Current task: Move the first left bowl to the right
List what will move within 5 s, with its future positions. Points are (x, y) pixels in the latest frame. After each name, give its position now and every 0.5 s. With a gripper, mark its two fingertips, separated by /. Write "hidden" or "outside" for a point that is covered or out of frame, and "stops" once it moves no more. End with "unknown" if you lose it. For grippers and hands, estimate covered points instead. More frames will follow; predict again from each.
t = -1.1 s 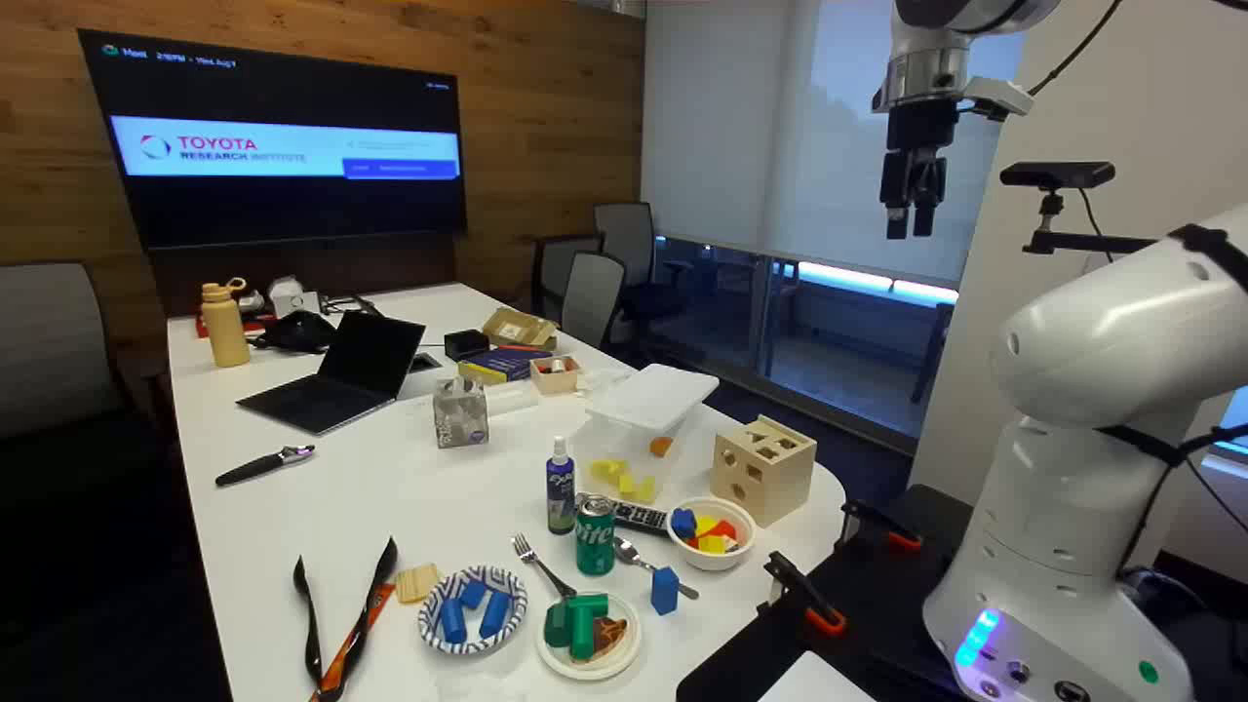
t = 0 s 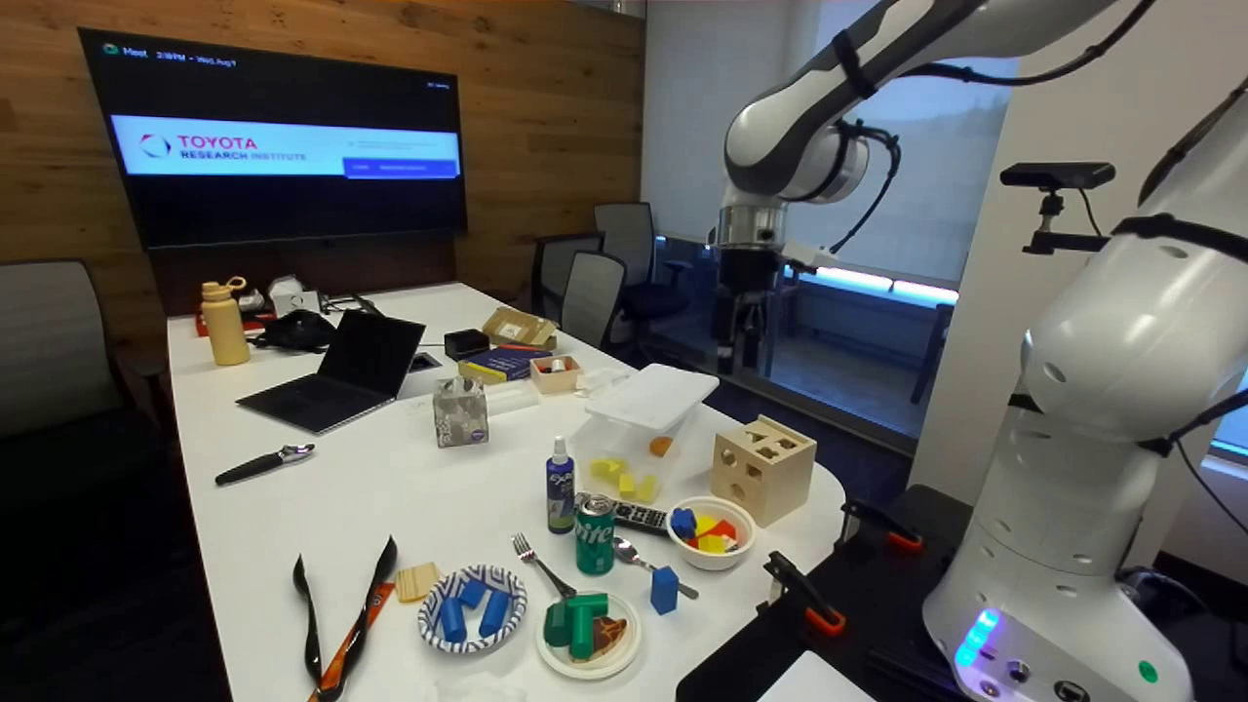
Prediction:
blue patterned bowl with blue blocks: (472, 608) (472, 608) (472, 608) (471, 608) (454, 597) (453, 595) (449, 590) (456, 587) (465, 585) (486, 584) (508, 584)
gripper: (748, 366)/(727, 373) (665, 471)/(635, 486) (593, 559)/(562, 588) (500, 584)/(463, 619) (459, 568)/(420, 606) (440, 560)/(402, 601) (441, 577)/(401, 616) (446, 575)/(406, 613) (456, 572)/(413, 608) (474, 568)/(429, 601) (505, 577)/(457, 608)

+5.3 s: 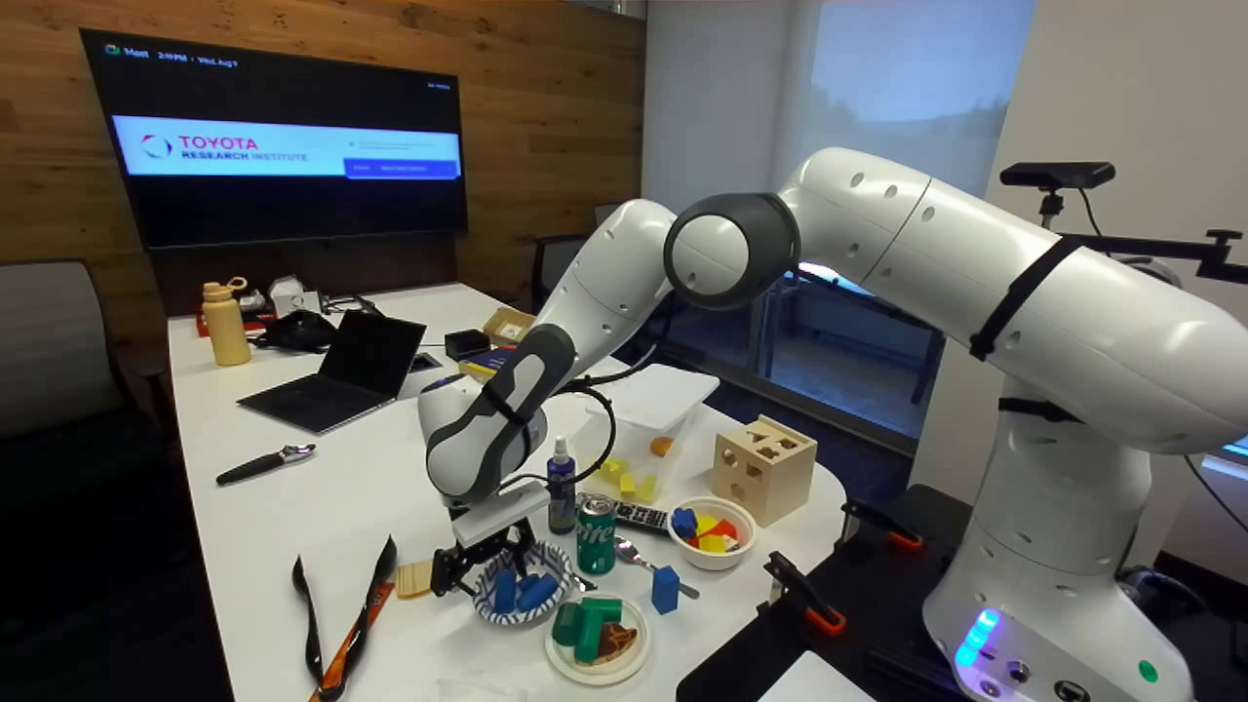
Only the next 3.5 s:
gripper: (519, 574)/(471, 605) (544, 573)/(496, 604) (541, 572)/(492, 602) (534, 570)/(485, 599) (525, 560)/(478, 587) (522, 558)/(475, 584) (512, 559)/(464, 583) (518, 512)/(469, 538)

